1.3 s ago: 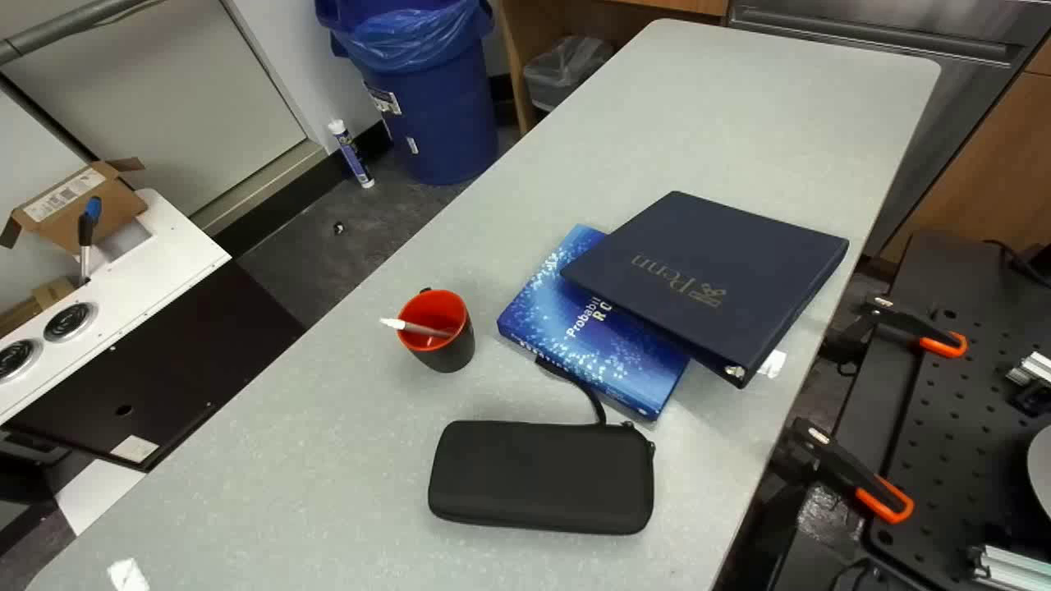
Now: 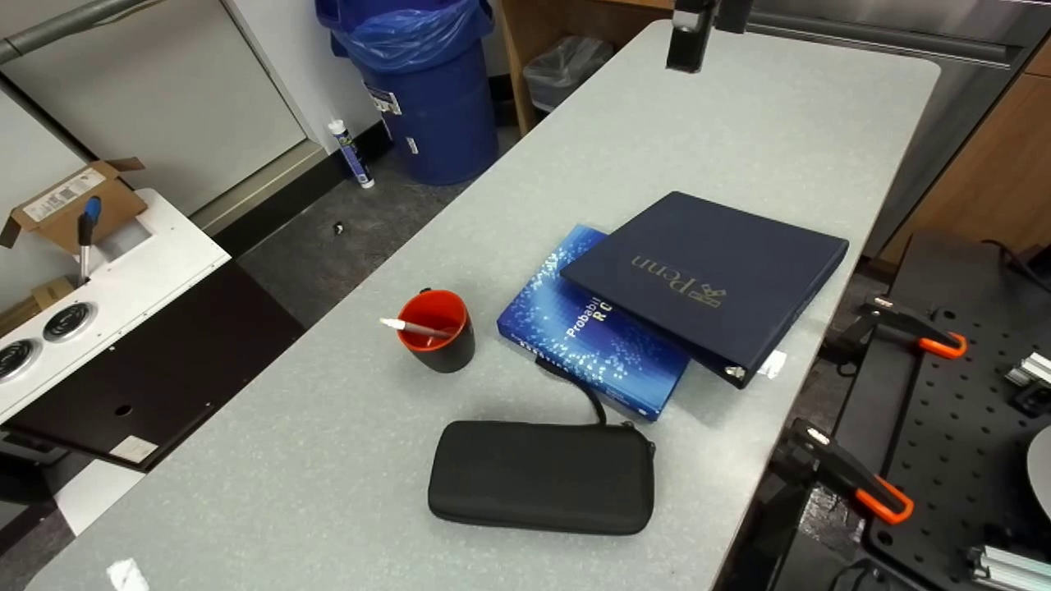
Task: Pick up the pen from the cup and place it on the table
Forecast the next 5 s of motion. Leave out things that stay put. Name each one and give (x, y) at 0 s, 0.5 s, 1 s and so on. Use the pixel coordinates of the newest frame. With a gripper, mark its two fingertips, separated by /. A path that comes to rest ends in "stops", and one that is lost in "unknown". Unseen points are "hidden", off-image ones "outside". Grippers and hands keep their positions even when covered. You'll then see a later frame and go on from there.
gripper: (730, 25)/(686, 62) (677, 77)/(641, 120) (513, 162)/(480, 211) (467, 175)/(429, 223) (446, 210)/(415, 260) (415, 242)/(395, 298) (417, 242)/(397, 298) (407, 266)/(394, 326) (403, 278)/(396, 338) (396, 292)/(395, 335) (392, 315)/(392, 323)

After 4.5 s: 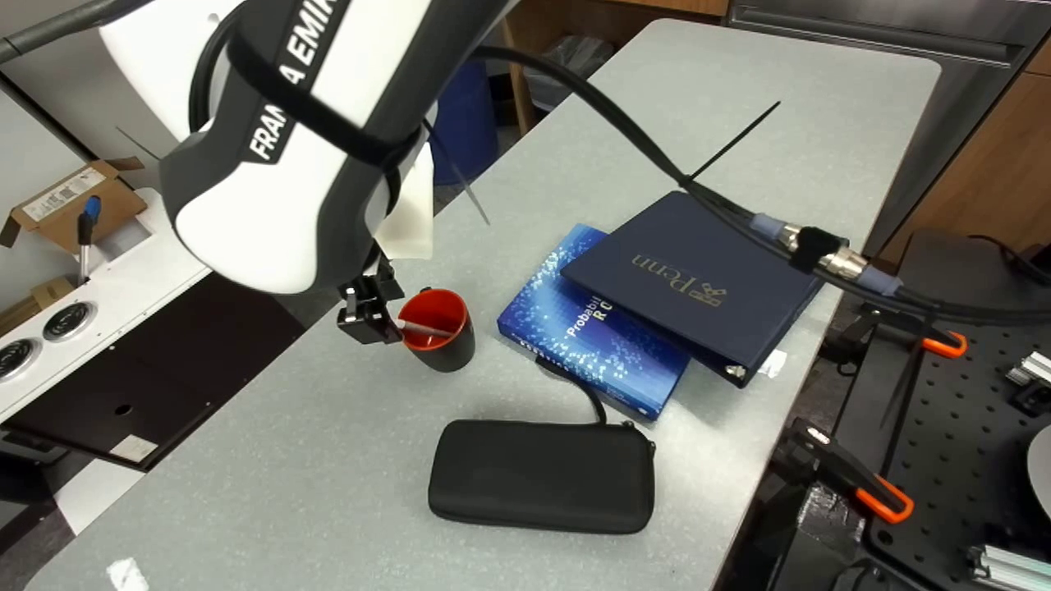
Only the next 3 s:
white and silver pen: (420, 328) (419, 328) (414, 323) (409, 263) (498, 240) (487, 247) (470, 264)
gripper: (396, 294)/(395, 334) (391, 315)/(391, 322) (379, 303)/(379, 310) (372, 237)/(371, 244) (473, 220)/(472, 226) (461, 233)/(459, 239) (441, 242)/(436, 259)

